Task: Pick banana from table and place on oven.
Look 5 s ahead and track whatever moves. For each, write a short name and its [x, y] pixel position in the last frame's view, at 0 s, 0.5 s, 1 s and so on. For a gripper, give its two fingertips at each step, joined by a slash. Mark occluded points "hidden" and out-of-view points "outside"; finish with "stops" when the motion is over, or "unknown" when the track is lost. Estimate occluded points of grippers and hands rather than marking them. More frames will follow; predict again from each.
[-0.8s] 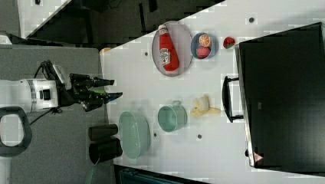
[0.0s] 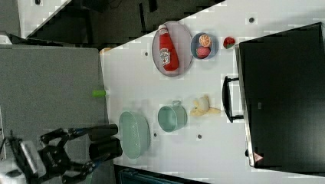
yellow plush peeled banana: [204, 106] [204, 106] [204, 106] [201, 106] [197, 105] [194, 104] [161, 103] [146, 101] [158, 97] [202, 102] [252, 109]
black two-finger robot gripper: [94, 129]/[106, 158] [133, 116]/[145, 141] [172, 104]/[183, 124] [188, 99]/[199, 115] [189, 100]/[198, 111] [190, 100]/[197, 108] [157, 102]/[166, 108] [141, 99]/[151, 107] [152, 93]/[164, 103] [195, 98]/[205, 108] [244, 106]/[253, 116]

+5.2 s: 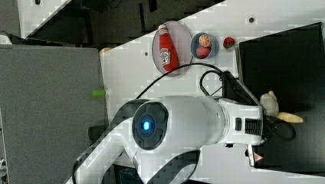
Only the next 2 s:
black two-finger robot gripper: [264, 109]/[272, 119] [225, 104]/[242, 126] [181, 105]/[204, 131] [128, 102]/[144, 124] [100, 101]/[113, 120]

